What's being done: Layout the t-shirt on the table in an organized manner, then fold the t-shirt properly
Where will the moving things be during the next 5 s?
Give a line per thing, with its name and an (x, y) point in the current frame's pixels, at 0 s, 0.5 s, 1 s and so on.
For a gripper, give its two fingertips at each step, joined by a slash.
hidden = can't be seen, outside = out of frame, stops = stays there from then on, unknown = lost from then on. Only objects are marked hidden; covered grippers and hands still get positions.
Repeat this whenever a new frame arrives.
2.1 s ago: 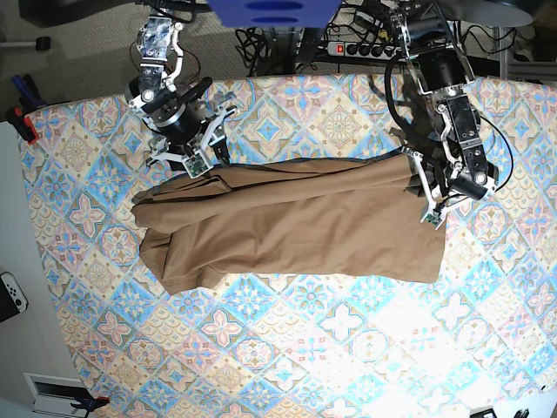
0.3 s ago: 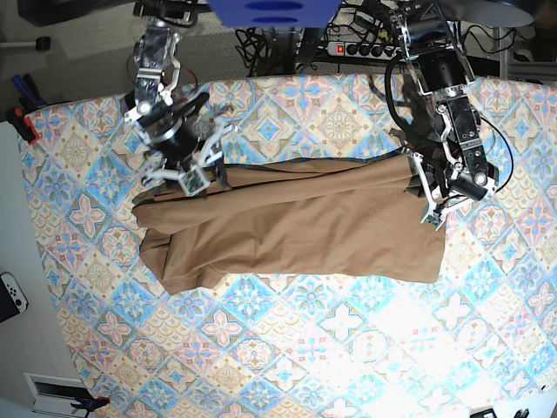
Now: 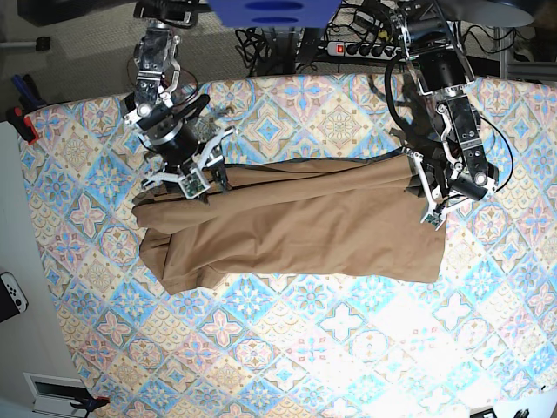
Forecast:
brown t-shirt: (293, 221) (293, 221) (293, 221) (293, 221) (294, 215) (294, 205) (293, 194) stops
robot's left gripper: (433, 181)/(432, 180) (433, 180)/(432, 179) (433, 180)/(432, 179) (433, 180)/(432, 179) (433, 180)/(432, 179) (441, 158)/(440, 157) (438, 146)/(437, 146) stops
robot's right gripper: (212, 184)/(196, 192) (215, 178)/(200, 185) (219, 167)/(204, 174) (206, 183)/(205, 183) (204, 143)/(202, 143) (182, 122)/(180, 122) (169, 104)/(168, 104) (183, 89)/(182, 89) (192, 73)/(172, 77) (161, 130)/(142, 132) (151, 98)/(136, 98)

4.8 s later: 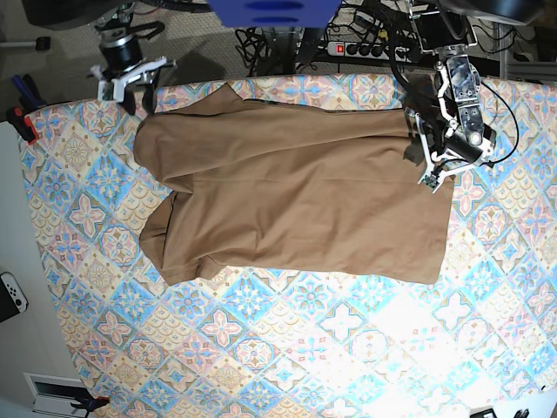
brown t-shirt: (293, 191) (293, 191) (293, 191) (293, 191) (293, 191) (293, 190) (292, 185) (289, 181) (290, 181) (293, 180) (296, 180)
robot's left gripper: (436, 148)/(435, 147) (436, 148)/(435, 147) (436, 147)/(435, 147) (436, 147)/(435, 147) (436, 147)/(435, 147) (436, 147)/(435, 147) (435, 147)/(434, 147) (434, 137)/(433, 136) (451, 154)/(450, 153) (460, 148)/(459, 148) (469, 148)/(457, 142)
robot's right gripper: (151, 102)/(136, 102) (145, 117)/(129, 117) (164, 118)/(148, 119) (164, 101)/(148, 101) (186, 107)/(170, 109) (187, 108)/(185, 108) (173, 85)/(172, 85) (154, 82)/(154, 82) (155, 92)/(154, 92) (162, 80)/(161, 80) (140, 73)/(119, 72)

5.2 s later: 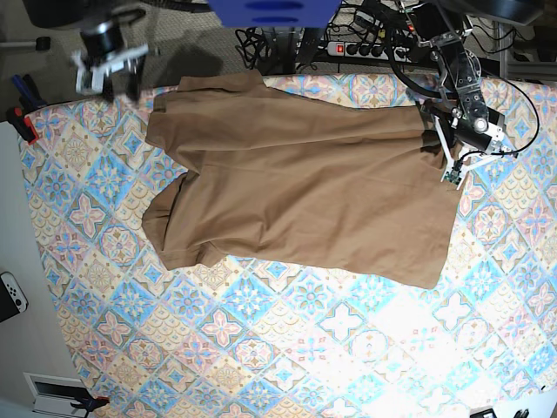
brown t-shirt: (298, 179) (298, 179) (298, 179) (298, 179) (298, 179) (294, 179) (285, 178) (285, 178) (268, 182) (266, 187) (267, 187)
robot's left gripper: (469, 148)/(456, 142) (464, 155)/(451, 149) (464, 163)/(452, 157) (465, 162)/(453, 156) (466, 162)/(453, 156) (466, 161)/(454, 155) (465, 170)/(453, 164) (406, 232)/(396, 224) (398, 224)/(388, 219) (399, 219)/(389, 215) (398, 219)/(388, 215)
robot's right gripper: (133, 92)/(112, 92) (165, 140)/(142, 143) (150, 194)/(128, 197) (166, 174)/(146, 177) (199, 174)/(179, 180) (171, 168)/(169, 169) (151, 165)/(150, 165) (151, 165)/(149, 165) (100, 197)/(99, 197) (115, 186)/(90, 184) (65, 173)/(38, 164)

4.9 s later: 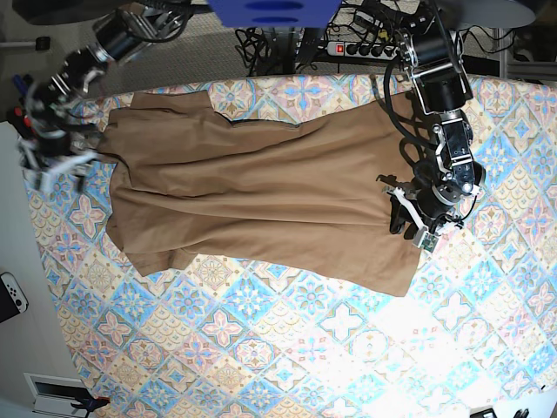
robot's left gripper: (398, 219)/(388, 215) (414, 206)/(403, 202) (417, 197)/(405, 194) (423, 225)/(411, 221) (418, 222)/(404, 218) (420, 218)/(406, 214) (419, 208)/(406, 204) (418, 201)/(405, 197) stops
robot's right gripper: (78, 179)/(51, 171) (66, 128)/(43, 113) (72, 103)/(51, 86) (70, 111)/(46, 96) (95, 107)/(69, 97) (119, 100)/(93, 92) (128, 100)/(101, 94) (167, 105)/(138, 105) (142, 97)/(114, 94) (144, 92)/(115, 89) (141, 105)/(112, 101)

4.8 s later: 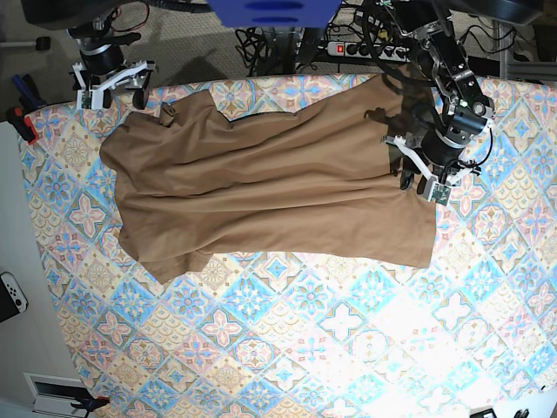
brown t-shirt: (272, 180) (272, 180) (272, 180) (272, 180) (272, 180) (271, 179) (270, 176) (269, 172) (269, 170) stops
robot's left gripper: (417, 197)/(404, 193) (419, 196)/(406, 192) (419, 195)/(406, 191) (420, 195)/(407, 190) (420, 195)/(407, 190) (419, 190)/(406, 186) (419, 187)/(406, 183) (413, 148)/(400, 143) (435, 94)/(412, 90) (431, 96)/(415, 94) (426, 93)/(425, 92)
robot's right gripper: (141, 96)/(112, 93) (159, 101)/(130, 100) (169, 103)/(140, 103) (167, 114)/(137, 114) (168, 111)/(150, 110) (151, 94)/(150, 94) (117, 73)/(117, 73) (119, 74)/(118, 74) (124, 76)/(123, 76) stops

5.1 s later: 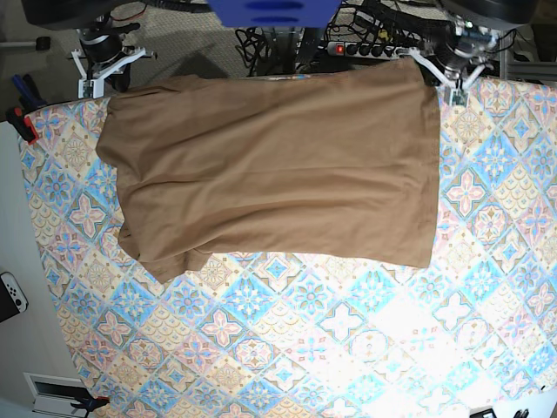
brown t-shirt: (272, 167) (272, 169) (277, 171) (279, 179) (280, 188) (279, 198) stops
robot's left gripper: (425, 91)/(424, 90) (438, 107)/(437, 107) (463, 121)/(462, 121) (468, 145)/(467, 145) (471, 160)/(470, 160) (467, 179)/(466, 179) (458, 195)/(457, 194) (451, 201)/(450, 201) (436, 198)/(435, 198) (436, 191)/(435, 191) (465, 191)/(445, 190)
robot's right gripper: (123, 77)/(123, 77) (118, 83)/(117, 83) (118, 83)/(118, 83) (117, 100)/(117, 100) (115, 125)/(115, 125) (112, 149)/(111, 149) (116, 141)/(116, 141) (122, 135)/(122, 135) (112, 156)/(111, 156) (111, 159)/(110, 158) (119, 158)/(96, 155)

